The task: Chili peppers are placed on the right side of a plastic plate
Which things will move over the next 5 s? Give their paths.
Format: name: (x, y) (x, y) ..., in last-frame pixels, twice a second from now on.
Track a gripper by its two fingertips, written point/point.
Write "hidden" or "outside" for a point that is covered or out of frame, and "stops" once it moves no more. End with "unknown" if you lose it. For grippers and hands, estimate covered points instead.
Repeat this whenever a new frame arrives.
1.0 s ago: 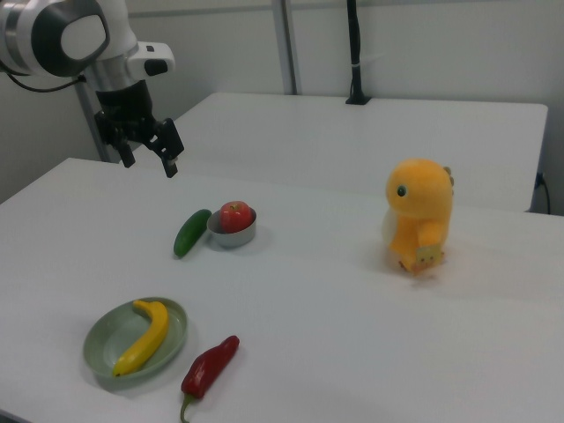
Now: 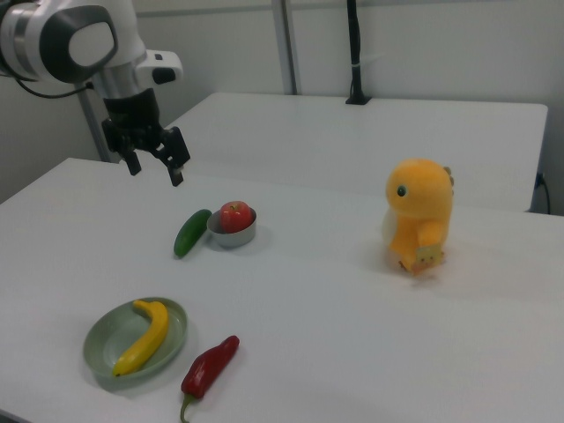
red chili pepper: (209, 370) (209, 370) (209, 370) (209, 371) (210, 374) (211, 377) (202, 365) (192, 354) (186, 348) (184, 349) (197, 356)
black robot gripper: (136, 173)/(177, 184) (157, 227)/(198, 241) (177, 281)/(218, 298) (196, 325)/(233, 342) (206, 340)/(232, 351) (217, 355)/(230, 359) (207, 343)/(220, 347) (197, 331)/(210, 335) (189, 323)/(203, 328) (184, 319)/(201, 326) (173, 305)/(211, 320)

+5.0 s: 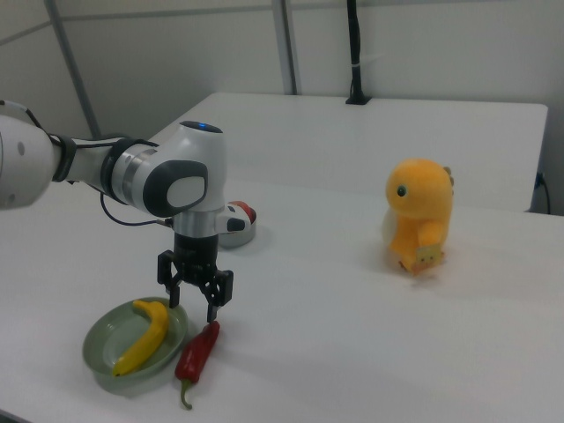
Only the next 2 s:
black robot gripper: (174, 307)/(211, 322) (170, 255)/(210, 271) (162, 215)/(204, 230) (151, 180)/(194, 194) (142, 153)/(186, 166)

